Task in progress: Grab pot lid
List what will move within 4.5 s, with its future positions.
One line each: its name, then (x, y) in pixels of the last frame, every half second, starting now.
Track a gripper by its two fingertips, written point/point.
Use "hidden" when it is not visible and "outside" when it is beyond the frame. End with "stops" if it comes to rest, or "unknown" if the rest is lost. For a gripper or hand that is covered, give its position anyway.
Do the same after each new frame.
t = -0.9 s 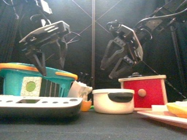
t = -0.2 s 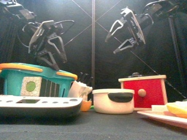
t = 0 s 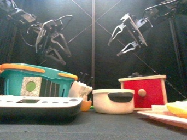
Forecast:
left gripper: (64, 64)/(70, 56) (68, 61)/(70, 55) (59, 56)/(60, 48) (57, 59)/(59, 52) (56, 61)/(57, 54) (55, 62)/(57, 54) (55, 62)/(57, 55) stops
right gripper: (109, 45)/(118, 56) (111, 51)/(123, 59) (125, 54)/(138, 61) (129, 65)/(142, 69) (128, 73)/(142, 74) (128, 76)/(142, 76) (129, 76)/(142, 76) (130, 76)/(142, 76) (132, 75)/(140, 75) (132, 74)/(139, 74)

